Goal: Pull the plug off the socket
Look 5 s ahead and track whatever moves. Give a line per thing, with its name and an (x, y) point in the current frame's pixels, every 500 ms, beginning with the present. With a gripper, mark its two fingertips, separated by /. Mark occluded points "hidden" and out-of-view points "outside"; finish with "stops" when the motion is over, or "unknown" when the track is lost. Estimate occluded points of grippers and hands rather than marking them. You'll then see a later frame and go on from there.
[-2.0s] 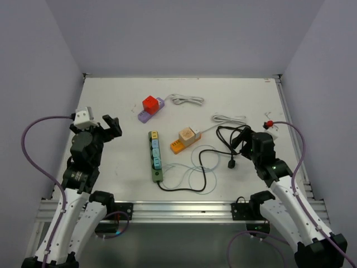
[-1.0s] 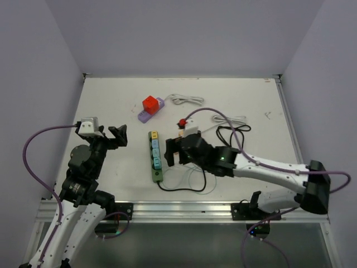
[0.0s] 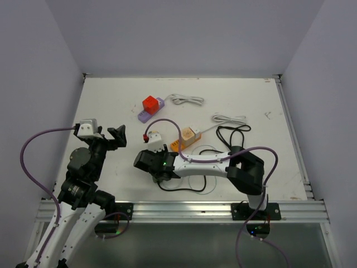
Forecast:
green power strip: (156, 156) (164, 160) (177, 167) (178, 169) (177, 169) (177, 169) (177, 169) (177, 170) (177, 170) (178, 171) (180, 172)
robot's left gripper: (102, 126)/(124, 125) (103, 126)/(125, 126) (122, 126)/(142, 128) (143, 144)/(157, 148) (159, 153)/(173, 160) (159, 149)/(174, 157) (160, 151)/(175, 157) (159, 153)/(174, 158) (159, 153)/(174, 156) (161, 154)/(176, 156) (164, 155)/(178, 158)
robot's right gripper: (154, 162)/(164, 159) (166, 163)/(171, 161) (183, 172)/(187, 168) (183, 173)/(187, 169) (181, 174)/(185, 169) (181, 174)/(184, 170) (181, 174)/(185, 170) (181, 175)/(185, 170) (181, 175)/(184, 171) (183, 176)/(186, 171) (186, 176)/(190, 173)

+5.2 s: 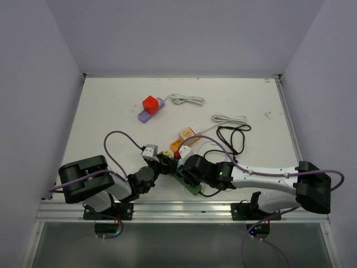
robot's right gripper: (186, 177)/(189, 173) (186, 177)/(191, 173) (186, 176)/(190, 173) (190, 171)/(194, 168) (199, 164)/(204, 161) (196, 164)/(207, 158) (183, 175)/(193, 166) (181, 175)/(188, 169) (182, 174)/(186, 171) stops

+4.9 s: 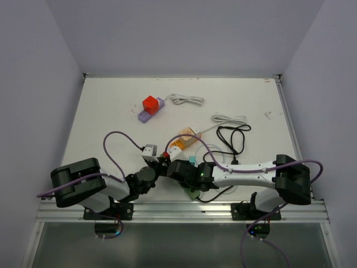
light blue charger with cable: hidden (184, 167) (189, 162) (197, 157) hidden hidden hidden hidden hidden hidden hidden
robot's left gripper: (165, 158)/(179, 160) (165, 158)/(179, 160) (165, 158)/(179, 160) (164, 156)/(180, 160) (162, 154)/(179, 160) (162, 150)/(179, 157) (155, 147)/(172, 154) (153, 151)/(169, 157) (155, 150)/(170, 156) stops
robot's right gripper: (180, 176)/(185, 173) (182, 174)/(187, 171) (185, 169)/(189, 166) (205, 159)/(210, 157) (206, 159)/(216, 157) (196, 157)/(208, 153) (181, 167)/(196, 156) (172, 172)/(184, 161) (174, 169)/(182, 163) (175, 167)/(180, 164) (176, 166)/(181, 163)

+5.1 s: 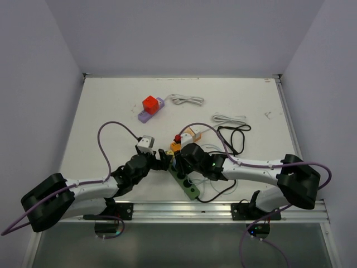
robot's left gripper: (156, 151)/(171, 155) (159, 152)/(173, 155) (160, 154)/(173, 155) (161, 153)/(174, 155) (161, 154)/(174, 155) (162, 153)/(175, 155) (163, 154)/(175, 155) stops

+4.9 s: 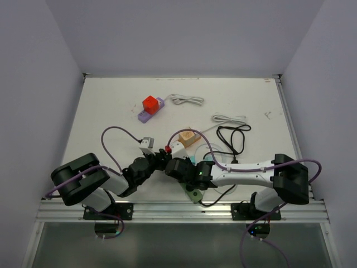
robot's left gripper: (165, 154)/(177, 156) (165, 154)/(178, 156) (166, 154)/(178, 156) (166, 154)/(178, 156) (167, 155)/(178, 156) (166, 154)/(178, 155) (161, 155)/(174, 157) (161, 155)/(174, 157) (160, 153)/(175, 156) (157, 153)/(173, 156) (154, 152)/(171, 155)
robot's right gripper: (178, 171)/(183, 168) (180, 170)/(185, 168) (178, 171)/(183, 169) (180, 171)/(185, 169) (180, 171)/(185, 168) (179, 171)/(184, 168) (176, 167)/(176, 167) (170, 170)/(182, 162) stops

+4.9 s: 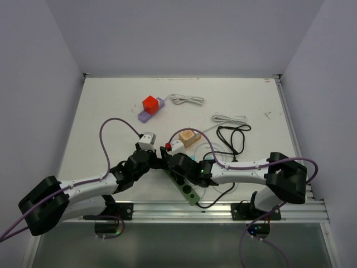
robot's left gripper: (155, 152)/(171, 155) (152, 149)/(168, 152) (154, 153)/(169, 156) (157, 154)/(169, 156) (158, 154)/(170, 155) (163, 154)/(172, 155) (163, 154)/(172, 155) (164, 154)/(172, 155) (163, 154)/(172, 155) (159, 155)/(170, 156) (159, 155)/(170, 156)
robot's right gripper: (172, 170)/(177, 167) (173, 170)/(177, 167) (173, 170)/(177, 167) (172, 169)/(177, 167) (171, 170)/(176, 167) (174, 169)/(179, 166) (173, 170)/(178, 167) (175, 166)/(180, 164) (174, 161)/(179, 159) (202, 146)/(208, 146) (219, 142)/(224, 143)

